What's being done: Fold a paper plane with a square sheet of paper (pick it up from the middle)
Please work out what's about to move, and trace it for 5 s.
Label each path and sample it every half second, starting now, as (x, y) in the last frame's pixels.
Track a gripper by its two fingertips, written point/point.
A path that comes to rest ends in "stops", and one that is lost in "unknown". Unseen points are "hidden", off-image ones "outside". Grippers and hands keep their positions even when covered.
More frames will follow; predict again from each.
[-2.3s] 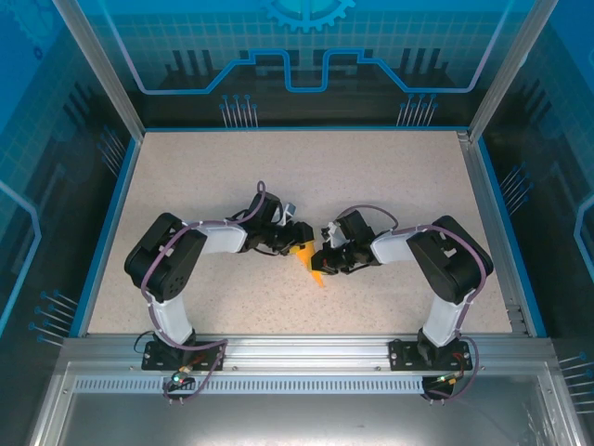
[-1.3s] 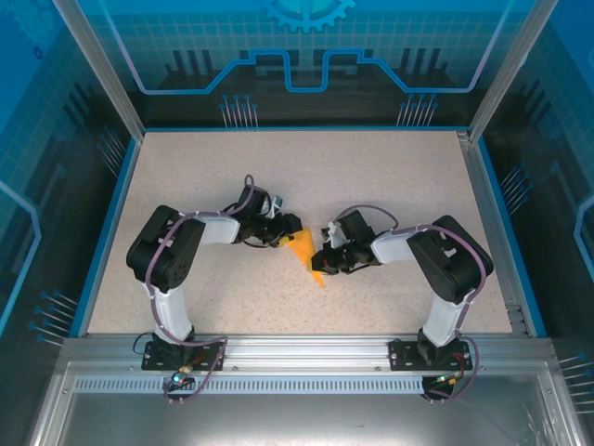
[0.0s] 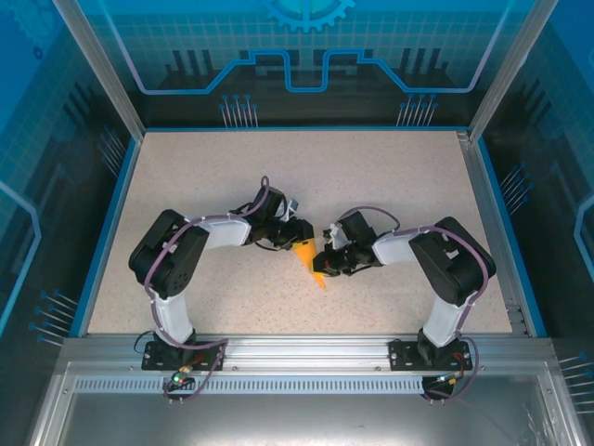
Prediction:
robot's left gripper: (306, 242)/(314, 237) (305, 247)/(312, 243) (305, 247)/(311, 243) (305, 247)/(311, 243) (295, 236)/(311, 228) (289, 250)/(309, 244) (287, 251)/(305, 246) (279, 257)/(291, 253) stops
robot's right gripper: (312, 271)/(312, 271) (310, 270)/(310, 270) (313, 280)/(313, 280) (325, 296)/(326, 296) (338, 272)/(346, 274) (339, 266)/(350, 269) (327, 259)/(338, 262) (311, 253)/(323, 256) (304, 257)/(315, 259) (302, 262)/(310, 262) (301, 262)/(307, 262)

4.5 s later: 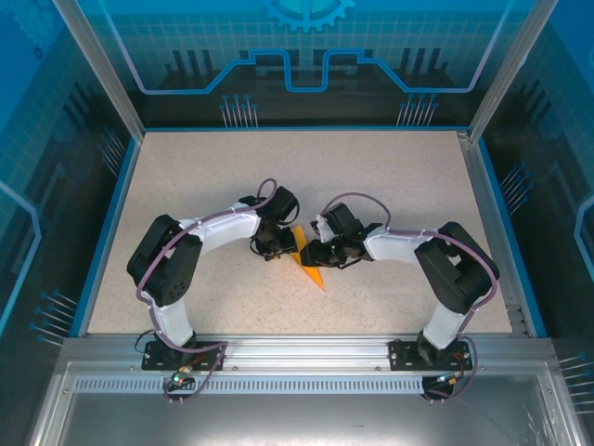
orange paper plane: (301, 254) (299, 254) (309, 245) (316, 241) (318, 242) (319, 242) (314, 234) stops
robot's left gripper: (278, 257)/(290, 253) (278, 256)/(290, 253) (270, 247)/(282, 243) (256, 244)/(269, 238) stops
robot's right gripper: (302, 262)/(310, 262) (301, 262)/(307, 262) (308, 259)/(308, 259) (320, 243)/(322, 243) (319, 247)/(324, 247) (318, 251)/(324, 250) (315, 243)/(319, 243) stops

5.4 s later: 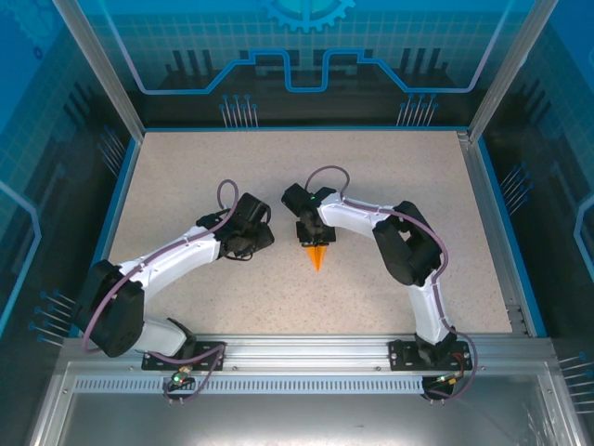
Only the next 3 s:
robot's left gripper: (252, 244)/(265, 238) (252, 243)/(265, 237) (251, 242)/(265, 235) (226, 234)/(250, 224) (176, 231)/(209, 217) (161, 232)/(194, 218) (181, 219)/(213, 213)
robot's right gripper: (313, 243)/(319, 243) (312, 243)/(320, 243) (309, 223)/(324, 223) (366, 200)/(394, 201) (408, 222)/(439, 225) (388, 209)/(416, 206) (383, 213)/(413, 208)

